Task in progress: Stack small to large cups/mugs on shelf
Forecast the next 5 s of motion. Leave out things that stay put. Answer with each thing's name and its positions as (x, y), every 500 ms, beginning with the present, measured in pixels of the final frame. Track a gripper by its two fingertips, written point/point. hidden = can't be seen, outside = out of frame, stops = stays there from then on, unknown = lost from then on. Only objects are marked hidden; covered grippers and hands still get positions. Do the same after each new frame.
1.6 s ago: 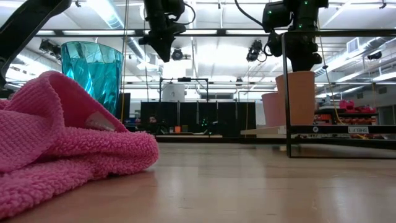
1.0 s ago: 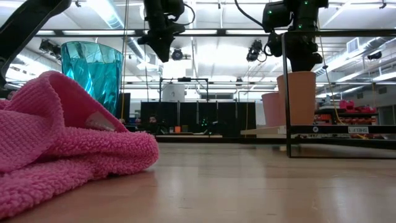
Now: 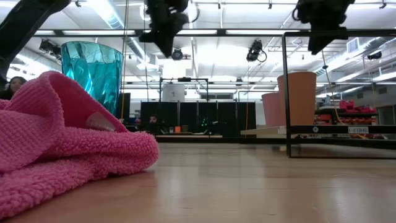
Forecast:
translucent teal tumbler: (92, 96) (92, 96) (92, 96) (92, 96) (92, 96) (92, 96) (92, 96) (92, 96) (96, 96) (112, 87) (162, 51)
robot's left gripper: (168, 57)/(171, 56) (185, 33)/(187, 31) (182, 0)/outside (124, 25)/(127, 24) (87, 42)/(91, 40) (81, 47)/(90, 42) (77, 59)/(88, 56) (84, 69)/(94, 66) (83, 72)/(89, 71) (94, 71)/(95, 71) (144, 32)/(145, 32)
robot's right gripper: (309, 52)/(313, 56) (315, 42)/(318, 46) stops

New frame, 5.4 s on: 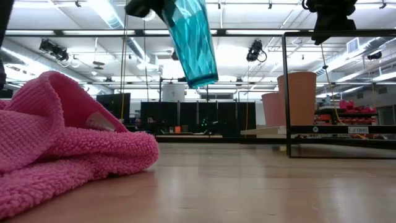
translucent teal tumbler: (190, 33) (214, 54) (229, 71) (232, 87) (230, 95) (229, 99) stops
robot's left gripper: (172, 27)/(172, 27) (196, 43)/(197, 43) (209, 53)/(209, 52) (214, 67)/(214, 67) (211, 73)/(212, 73) (211, 75)/(212, 74) (210, 77)/(214, 75) (210, 77)/(217, 74) (190, 57)/(197, 54) (181, 61)/(186, 59) (148, 71)/(152, 71)
robot's right gripper: (313, 41)/(316, 45) (313, 41)/(316, 45) (313, 40)/(316, 45) (306, 35)/(308, 41) (302, 36)/(303, 41) (302, 36)/(303, 41) (302, 36)/(303, 41) (295, 32)/(297, 38) (275, 25)/(277, 33) (263, 26)/(264, 35) (246, 21)/(247, 30)

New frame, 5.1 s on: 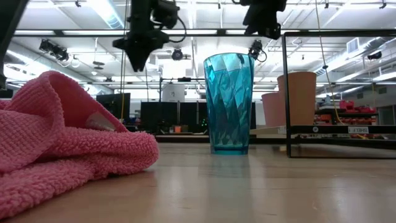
translucent teal tumbler: (229, 102) (229, 102) (233, 101) (235, 99) (243, 84) (262, 50) (285, 20) (322, 55) (327, 74) stops
robot's left gripper: (138, 71)/(142, 71) (123, 74)/(128, 73) (126, 77)/(130, 77) (130, 77)/(134, 76) (136, 77)/(140, 76) (138, 77)/(141, 76) (142, 76)/(145, 75) (146, 76)/(149, 75) stops
robot's right gripper: (246, 26)/(248, 35) (245, 52)/(247, 60) (242, 76)/(244, 81) (241, 82)/(243, 85) (234, 79)/(234, 79) (241, 31)/(241, 31) (280, 13)/(280, 14) (313, 42)/(313, 43) (317, 60)/(317, 61) stops

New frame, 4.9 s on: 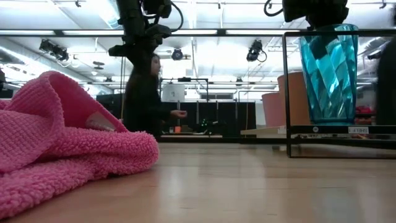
robot's left gripper: (145, 76)/(149, 75) (145, 76)/(149, 75) (146, 76)/(150, 75) (161, 51)/(164, 49) outside outside outside outside outside outside outside
robot's right gripper: (318, 60)/(318, 62) (318, 59)/(318, 62) (326, 34)/(325, 39) outside/(343, 9) outside outside outside outside outside outside outside

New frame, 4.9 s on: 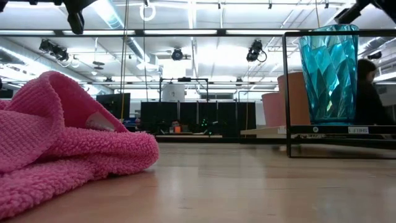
robot's left gripper: outside (115, 3)/outside (116, 8)/(115, 1) outside (111, 10)/(109, 2) (108, 22)/(106, 15) (108, 42)/(107, 37) (108, 46)/(107, 41) stops
robot's right gripper: outside outside outside outside outside outside outside/(329, 11) (320, 16)/(314, 23) (303, 42)/(304, 46) (305, 48)/(307, 51) (306, 67)/(309, 70)

